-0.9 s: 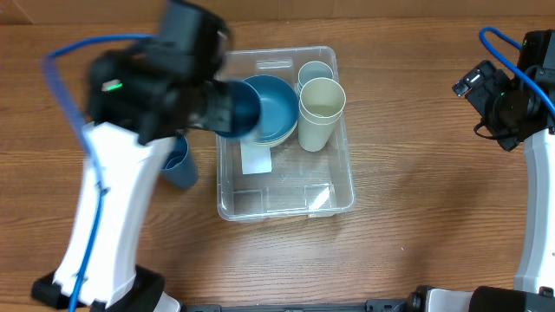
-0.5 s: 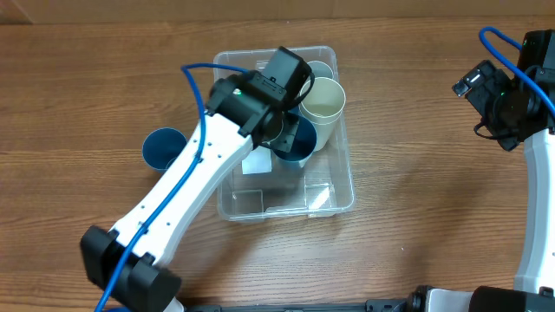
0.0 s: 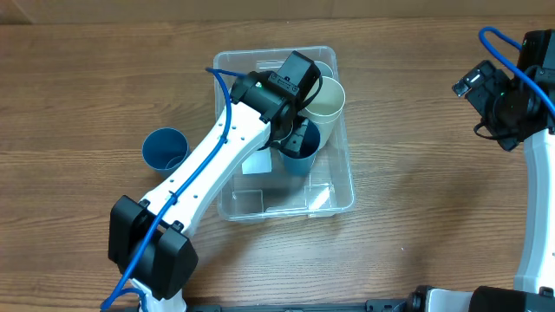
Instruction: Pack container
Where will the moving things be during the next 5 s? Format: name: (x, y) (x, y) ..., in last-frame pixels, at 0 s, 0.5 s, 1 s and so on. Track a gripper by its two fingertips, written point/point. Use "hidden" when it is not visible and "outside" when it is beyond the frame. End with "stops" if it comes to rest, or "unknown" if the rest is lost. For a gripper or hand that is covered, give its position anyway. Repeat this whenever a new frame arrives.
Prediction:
blue plastic cup: (170, 158) (170, 158) (170, 158) (158, 124) (216, 131) (275, 138) (298, 141) stops
robot's left gripper: (270, 134)/(294, 141) (149, 110)/(192, 106) (124, 167)/(156, 151) (134, 137)/(135, 137) (264, 112)/(264, 112) (252, 109)/(286, 121) (54, 108)/(115, 80) (39, 115)/(102, 83) stops
robot's right gripper: (463, 87)/(497, 125) (463, 87)/(497, 125) (463, 87)/(497, 125) (463, 87)/(497, 125) (463, 87)/(497, 125) (463, 87)/(497, 125) (463, 87)/(497, 125) (439, 83)/(479, 118) (441, 156)/(491, 171) (415, 189)/(458, 201) (410, 193)/(451, 206)

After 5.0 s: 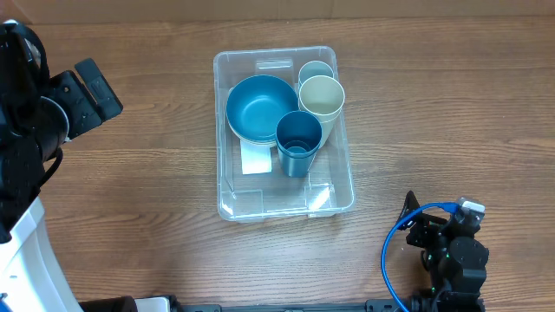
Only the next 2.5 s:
robot's left gripper: (41, 116)/(103, 83) (29, 102)/(93, 69) (108, 172)/(162, 163) (147, 193)/(192, 193) stops

